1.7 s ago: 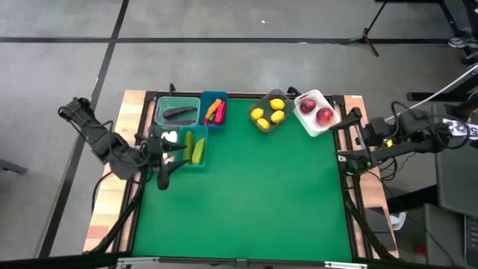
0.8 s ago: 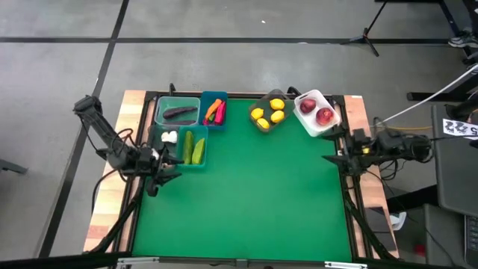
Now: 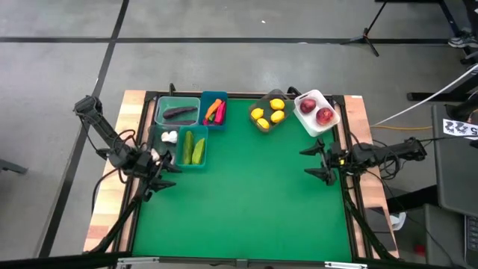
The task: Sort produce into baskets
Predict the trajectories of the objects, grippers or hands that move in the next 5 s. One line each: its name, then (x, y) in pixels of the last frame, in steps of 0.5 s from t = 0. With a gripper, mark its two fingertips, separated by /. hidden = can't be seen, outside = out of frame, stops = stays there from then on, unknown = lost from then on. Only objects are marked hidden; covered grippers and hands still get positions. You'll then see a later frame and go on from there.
robot's left gripper: (182, 173)/(176, 185) (185, 172)/(180, 184) (198, 160)/(193, 170) (185, 138)/(179, 147) (183, 128)/(184, 136) (169, 130)/(165, 139) (181, 145)/(179, 155) (182, 148)/(180, 158) (186, 153)/(184, 163) stops
robot's right gripper: (305, 170)/(301, 153) (304, 171)/(300, 153) (304, 173)/(300, 154) (307, 170)/(302, 153) (305, 169)/(301, 151) (313, 163)/(308, 145) (303, 167)/(301, 150) stops

